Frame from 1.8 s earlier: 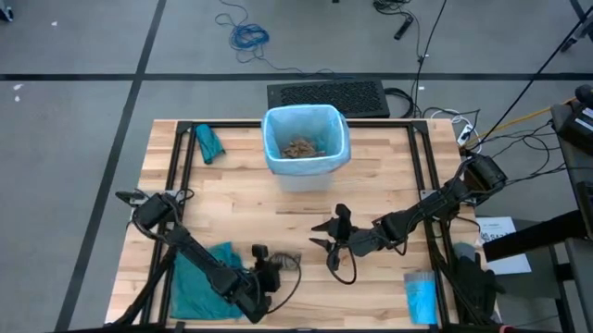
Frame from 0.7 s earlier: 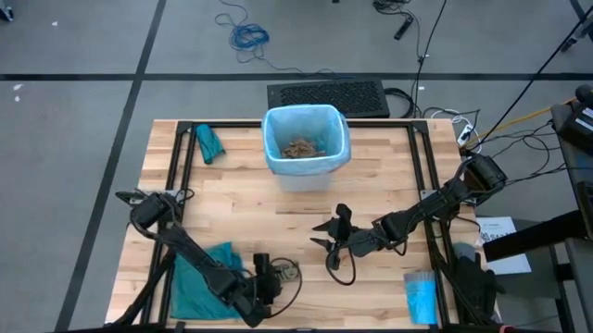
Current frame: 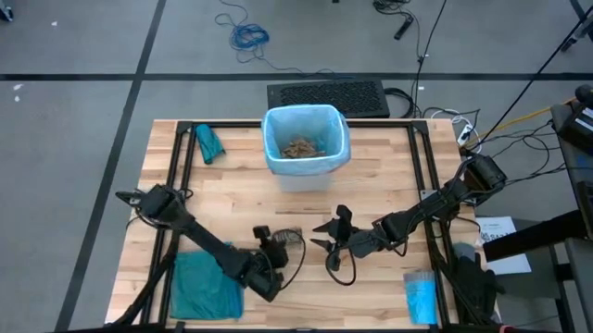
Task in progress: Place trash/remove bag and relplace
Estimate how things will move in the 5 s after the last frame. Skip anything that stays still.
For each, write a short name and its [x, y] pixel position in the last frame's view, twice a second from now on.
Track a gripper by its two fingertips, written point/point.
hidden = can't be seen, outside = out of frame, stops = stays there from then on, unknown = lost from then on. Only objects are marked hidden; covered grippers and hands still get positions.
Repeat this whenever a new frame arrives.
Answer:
brown paper scrap: [287, 237] [283, 224] [284, 183] [289, 152] [299, 135] [308, 122] [305, 127] [304, 129] [303, 138] [302, 148] [301, 154]
robot's left gripper: [285, 241]/[285, 241] [277, 230]/[277, 230] [269, 195]/[269, 195] [281, 143]/[281, 143] [290, 123]/[290, 123] [294, 128]/[294, 128] [292, 132]/[292, 132] [291, 134]/[291, 134] [291, 133]/[292, 137] [291, 147]/[293, 153] [285, 177]/[286, 183]

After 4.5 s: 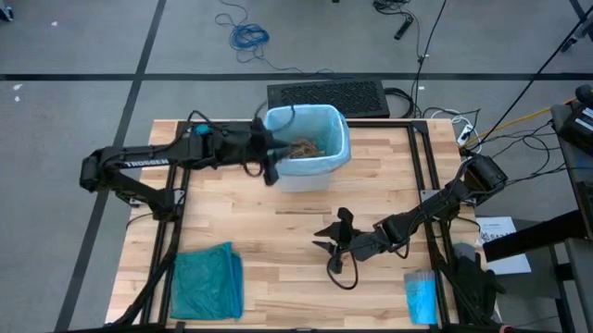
brown paper scrap: [302, 148] [301, 154] [299, 161] [298, 166] stops
light blue trash bag: [306, 141] [304, 147] [303, 154] [302, 159] stops
white plastic bin: [306, 149] [304, 155] [303, 160] stops
robot's left gripper: [291, 147]/[293, 153] [285, 177]/[286, 183] [267, 159]/[270, 165] [234, 139]/[238, 144] [231, 134]/[235, 138] [228, 141]/[232, 143] [238, 139]/[241, 141] [245, 142]/[246, 143] [248, 150]/[249, 150] stops
robot's right gripper: [312, 241]/[314, 235] [311, 240]/[313, 234] [319, 227]/[322, 222] [356, 184]/[361, 180] [369, 157]/[374, 154] [386, 143]/[388, 143] [370, 137]/[371, 136] [361, 143]/[364, 142] [359, 148]/[359, 148] [367, 152]/[365, 153] [363, 154]/[362, 155]

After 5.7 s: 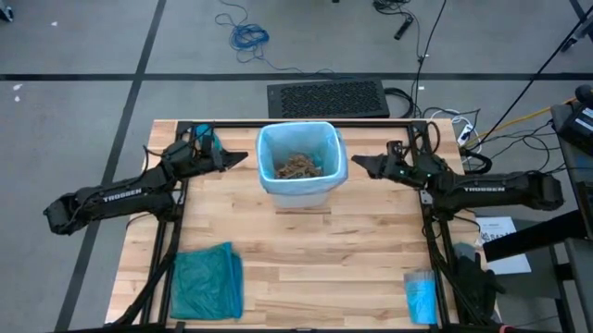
robot's left gripper: [248, 154]/[248, 153] [248, 155]/[249, 154] [248, 156]/[249, 155] [249, 156]/[249, 155] [249, 156]/[249, 155] [250, 158]/[250, 157] [247, 155]/[245, 152] [255, 157]/[253, 154] [263, 157]/[261, 154] [265, 150]/[263, 149] [259, 145]/[259, 145]
robot's right gripper: [353, 156]/[351, 158] [348, 152]/[344, 155] [347, 151]/[343, 154] [342, 145]/[340, 146] [341, 132]/[341, 132] stops

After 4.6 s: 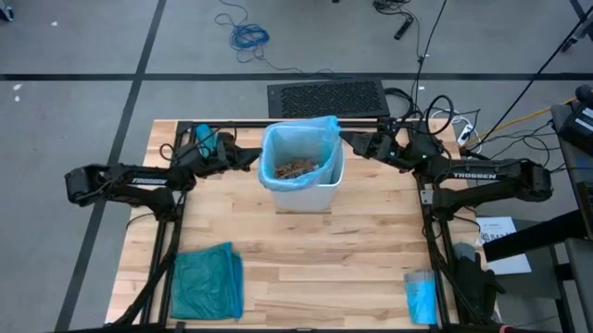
brown paper scrap: [296, 167] [298, 165] [300, 162] [302, 159] [302, 153] [303, 156] [305, 161] [303, 152] [303, 148] [305, 153] [305, 159]
light blue trash bag: [299, 155] [299, 153] [299, 150] [298, 148] [298, 142] [298, 144] [297, 148] [297, 141] [297, 138] [297, 141] [297, 147]
robot's left gripper: [265, 150]/[264, 149] [258, 144]/[258, 144] [254, 133]/[254, 133] [252, 118]/[252, 118] [251, 101]/[251, 101] [251, 100]/[251, 100] [261, 111]/[261, 111] [254, 94]/[254, 94] [257, 88]/[257, 88] [261, 96]/[261, 96] [265, 111]/[265, 111]
robot's right gripper: [339, 132]/[339, 132] [339, 132]/[339, 132] [342, 130]/[342, 130] [348, 125]/[348, 125] [352, 122]/[352, 122] [352, 120]/[352, 120] [342, 129]/[342, 129] [356, 111]/[356, 111] [346, 111]/[346, 111] [339, 114]/[339, 114] [332, 128]/[332, 128]

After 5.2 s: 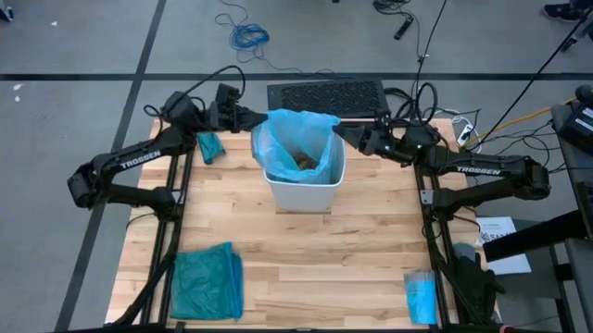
light blue trash bag: [296, 149] [296, 143] [296, 139] [296, 138] [297, 141] [303, 143] [305, 144] [299, 137] [299, 135] [299, 133] [304, 133]
robot's left gripper: [268, 115]/[268, 115] [262, 104]/[262, 104] [250, 85]/[250, 85] [255, 86]/[255, 86] [260, 97]/[260, 97] [278, 127]/[278, 127] [283, 125]/[283, 125] [261, 88]/[261, 88] [260, 79]/[260, 79] stops
robot's right gripper: [333, 126]/[333, 126] [332, 128]/[332, 128] [334, 123]/[334, 123] [340, 117]/[340, 117] [340, 113]/[340, 113] [345, 99]/[345, 99] [344, 100]/[344, 100] [344, 100]/[344, 100] [342, 104]/[342, 104] [342, 109]/[341, 108] [356, 133]/[356, 132]

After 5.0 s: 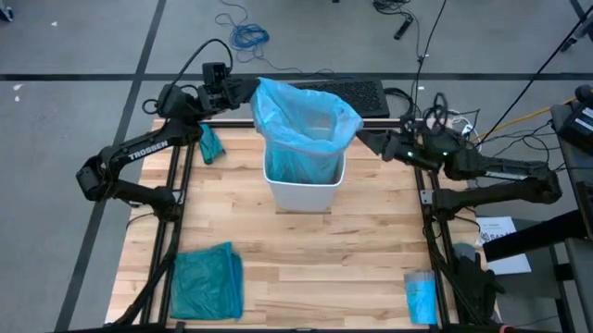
light blue trash bag: [304, 133] [303, 130] [303, 131] [302, 132] [302, 134] [304, 144] stops
robot's left gripper: [260, 80]/[260, 80] [257, 74]/[257, 74] [261, 79]/[261, 79] [261, 79]/[261, 79] [261, 80]/[261, 80] [272, 119]/[270, 120] [269, 127]/[262, 128] [267, 121]/[260, 121] [264, 95]/[259, 96] [263, 116]/[257, 116] [256, 112]/[249, 111]
robot's right gripper: [356, 133]/[356, 132] [340, 163]/[338, 163] [335, 156]/[331, 155] [336, 151]/[332, 150] [336, 149]/[336, 149] [339, 152]/[339, 152] [336, 155]/[336, 155] [335, 157]/[335, 157] [335, 158]/[335, 158] [335, 157]/[335, 157] [336, 163]/[336, 163]

